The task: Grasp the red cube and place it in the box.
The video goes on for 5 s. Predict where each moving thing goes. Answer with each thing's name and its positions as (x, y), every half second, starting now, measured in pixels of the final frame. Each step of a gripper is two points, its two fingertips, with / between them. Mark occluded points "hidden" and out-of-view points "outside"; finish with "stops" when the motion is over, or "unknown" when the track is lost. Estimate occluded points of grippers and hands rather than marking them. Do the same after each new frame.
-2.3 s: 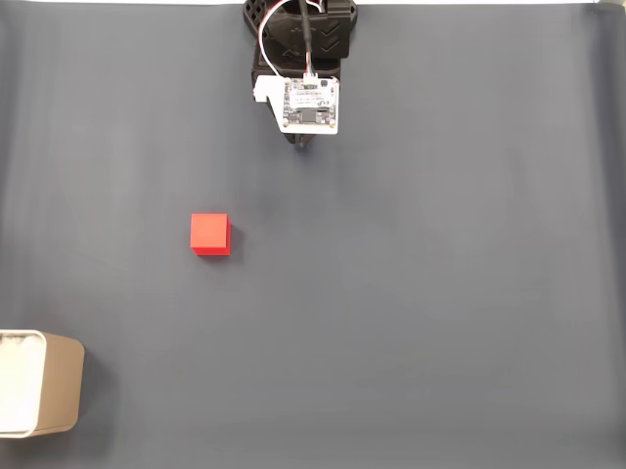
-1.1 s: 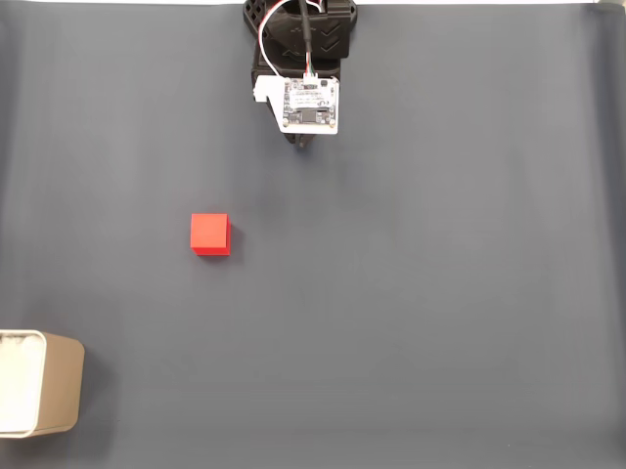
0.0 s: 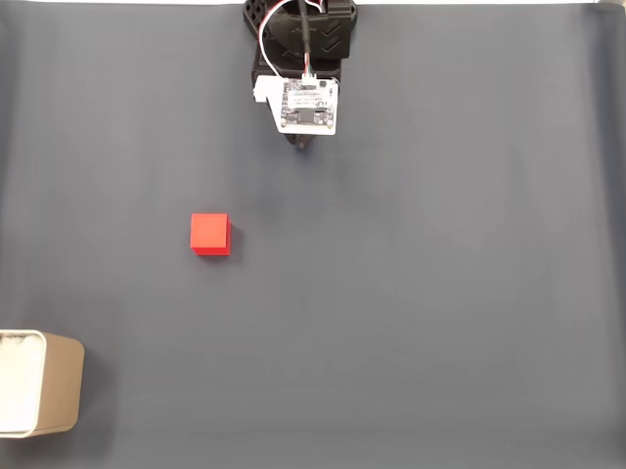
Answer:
black gripper: (292, 144)/(301, 148) (294, 179)/(305, 181) (256, 178)/(270, 182) (218, 177)/(235, 184) (185, 180)/(215, 191) (158, 191)/(217, 208) (158, 215)/(235, 227) (167, 229)/(252, 236) (178, 234)/(262, 240) (184, 235)/(267, 241) (190, 236)/(273, 242)

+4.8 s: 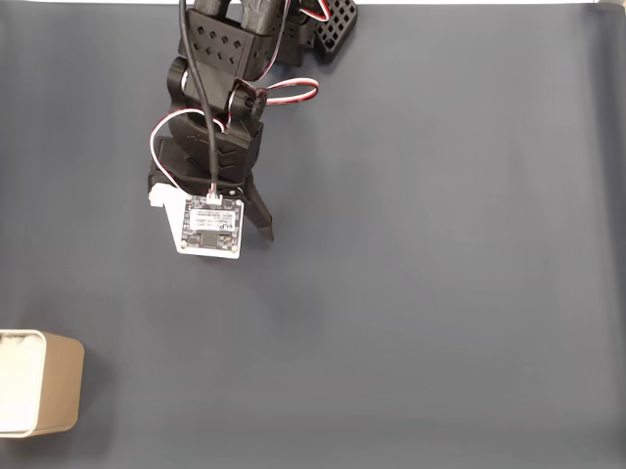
red cube: hidden hidden hidden hidden hidden hidden hidden (76, 254) (35, 302) (14, 337) hidden
black gripper: (189, 235)/(272, 241) (191, 236)/(274, 242) (193, 236)/(276, 242) (193, 236)/(251, 244) (194, 237)/(234, 245) (190, 231)/(229, 241) (142, 225)/(184, 246) (57, 252)/(101, 285) (16, 297)/(60, 333) (2, 332)/(38, 370) (0, 345)/(12, 383)

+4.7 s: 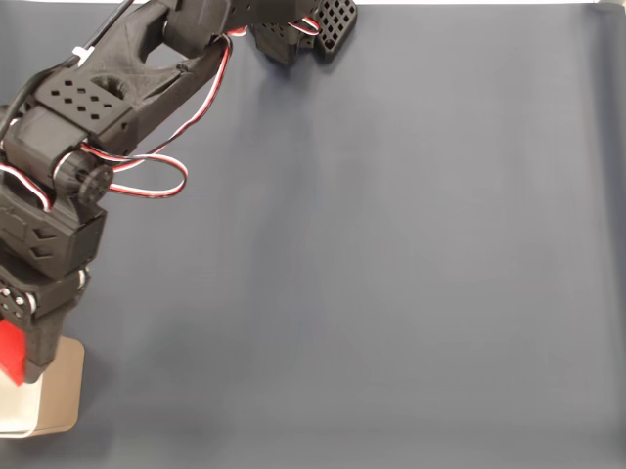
red cube: (6, 349) hidden hidden hidden hidden hidden (10, 378) (20, 378) stops
black gripper: (0, 344)/(30, 382) (0, 345)/(0, 384) (0, 347)/(0, 386) (0, 351)/(0, 389) (0, 354)/(1, 392) (0, 354)/(1, 392) (0, 354)/(2, 413) (0, 354)/(29, 445) (0, 351)/(20, 417) (0, 348)/(10, 389) (0, 345)/(0, 361)

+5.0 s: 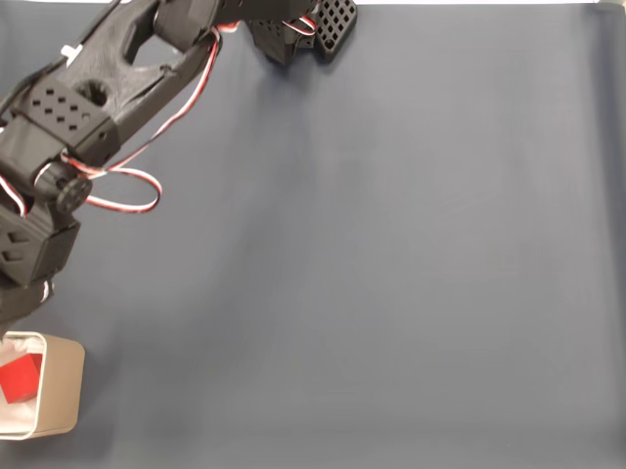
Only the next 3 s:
black gripper: (0, 345)/(0, 361) (70, 312)/(80, 324) (173, 266)/(186, 274) (267, 219)/(281, 223) (291, 181)/(303, 184) (291, 159)/(303, 162) (290, 146)/(297, 149)

